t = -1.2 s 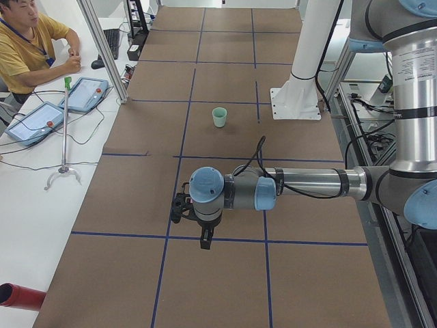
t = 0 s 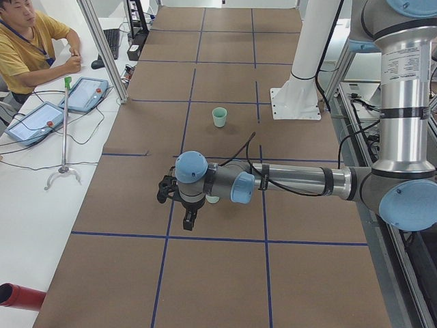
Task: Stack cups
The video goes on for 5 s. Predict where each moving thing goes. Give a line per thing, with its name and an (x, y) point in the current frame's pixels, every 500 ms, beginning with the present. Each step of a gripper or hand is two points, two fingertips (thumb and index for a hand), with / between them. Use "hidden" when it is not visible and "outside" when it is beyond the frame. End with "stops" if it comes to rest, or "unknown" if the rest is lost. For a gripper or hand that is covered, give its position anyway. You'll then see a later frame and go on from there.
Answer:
light green cup: (212, 192) (212, 192) (212, 192) (212, 190) (210, 183) (209, 148) (207, 111) (212, 113) (217, 114) stops
robot gripper: (187, 230)/(191, 221) (196, 222)/(199, 213) (204, 214)/(206, 205) (210, 205)/(211, 197) (210, 194)/(210, 188) (210, 155)/(212, 151) (210, 115)/(214, 112) (215, 113)/(219, 110) (219, 111)/(223, 108) (214, 122)/(217, 118) (204, 142)/(204, 138)

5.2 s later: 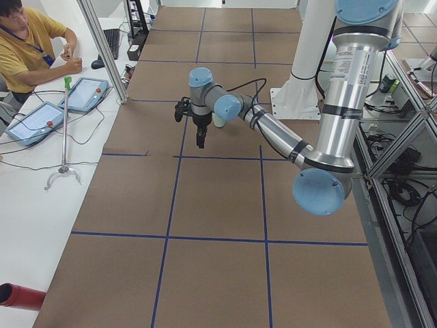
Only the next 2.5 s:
robot gripper: (201, 148)/(199, 144) (204, 186)/(204, 180) (207, 223)/(209, 215) (210, 251)/(213, 241) (211, 253)/(215, 243) (212, 254)/(216, 245)
hand on the right: (62, 55)/(67, 59) (63, 53)/(68, 56) (64, 51)/(70, 53) (67, 49)/(73, 50) (75, 47)/(82, 49) (82, 46)/(89, 48)

